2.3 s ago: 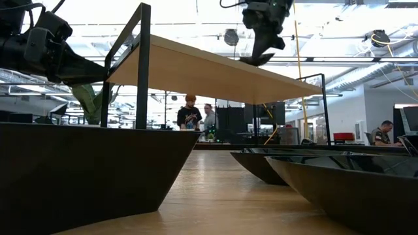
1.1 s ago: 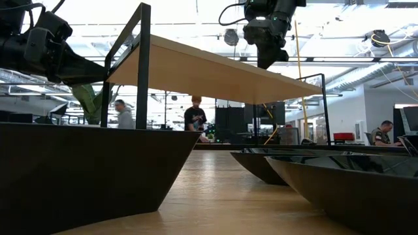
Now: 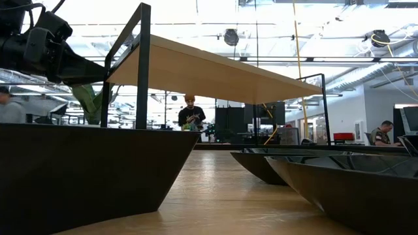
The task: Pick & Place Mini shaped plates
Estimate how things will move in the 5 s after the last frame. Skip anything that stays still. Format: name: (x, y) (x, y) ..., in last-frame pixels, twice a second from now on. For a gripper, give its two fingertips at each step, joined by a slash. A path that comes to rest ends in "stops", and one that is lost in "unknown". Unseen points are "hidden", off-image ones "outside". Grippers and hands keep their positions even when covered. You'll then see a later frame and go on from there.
black teardrop-shaped plate: (289, 166) (289, 166) (289, 166) (289, 166) (307, 153) (314, 161) (318, 165) (321, 166) (322, 166) (320, 166) (318, 161)
robot's right gripper: outside (302, 40)/(289, 53) (288, 146)/(276, 143) (289, 171)/(277, 165) (295, 171)/(285, 163) (291, 170)/(281, 161) (286, 168)/(279, 164) (284, 167)/(281, 165) (283, 166)/(282, 165) (280, 165)/(279, 165) (280, 165)/(278, 164)

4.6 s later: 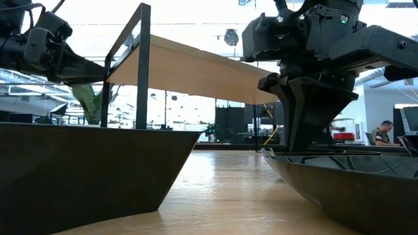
black teardrop-shaped plate: (320, 166) (318, 160) (315, 166) (315, 166) (318, 166) (320, 166) (320, 166) (336, 166) (341, 164) (304, 64) (276, 15)
robot's right gripper: (280, 165)/(279, 165) (279, 160)/(278, 159) (271, 98)/(270, 98) (267, 129)/(252, 128) (278, 150)/(265, 148) (293, 176)/(281, 173) (291, 162)/(283, 161) (298, 170)/(295, 169) (297, 167)/(297, 167) (297, 84)/(297, 84) outside

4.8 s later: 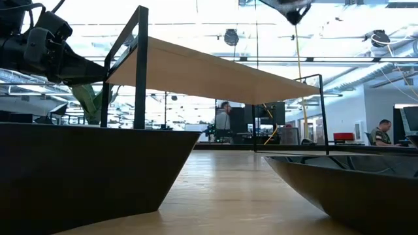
black teardrop-shaped plate: (282, 4) (266, 33) (255, 61) (263, 69) (270, 77) (272, 78) (272, 78) hidden hidden hidden hidden
robot's right gripper: (267, 9)/(267, 9) (259, 24)/(259, 24) (265, 59)/(265, 59) (267, 67)/(267, 67) (272, 78)/(272, 78) (259, 67)/(261, 68) (261, 56)/(261, 56) (268, 83)/(268, 83) (265, 79)/(265, 79) (267, 48)/(267, 48) (294, 20)/(294, 20)

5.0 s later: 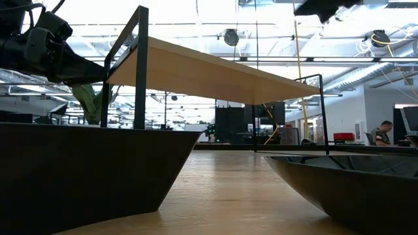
robot's left gripper: (112, 78)/(109, 75) (112, 78)/(109, 75) (112, 78)/(109, 75) (112, 78)/(109, 75) (112, 78)/(109, 75) (114, 66)/(109, 58) (102, 85)/(92, 71) (65, 82)/(61, 62) outside outside outside
robot's right gripper: (294, 20)/(294, 20) (340, 49)/(340, 49) (349, 59)/(349, 59) (351, 55)/(351, 55) (356, 57)/(356, 57) (356, 62)/(356, 62) (356, 66)/(356, 66) (356, 65)/(356, 65) (356, 42)/(356, 42) stops

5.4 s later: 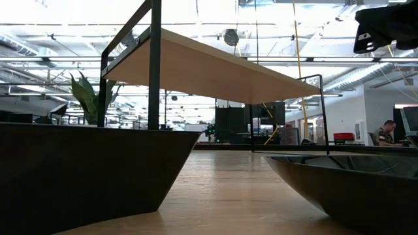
robot's left gripper: outside outside outside outside outside outside outside outside outside (158, 14)/(158, 14) (149, 59)/(149, 59)

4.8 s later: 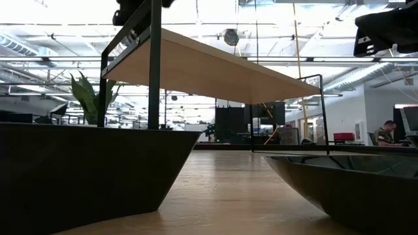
robot's left gripper: (148, 49)/(148, 49) (148, 62)/(149, 61) (146, 53)/(148, 51) outside (60, 16)/(49, 2) (10, 104)/outside (24, 122)/(7, 134) outside outside outside outside
robot's right gripper: (356, 49)/(356, 49) (356, 49)/(356, 49) (356, 49)/(356, 49) (356, 53)/(356, 53) (357, 41)/(355, 42) (362, 43)/(350, 47) stops

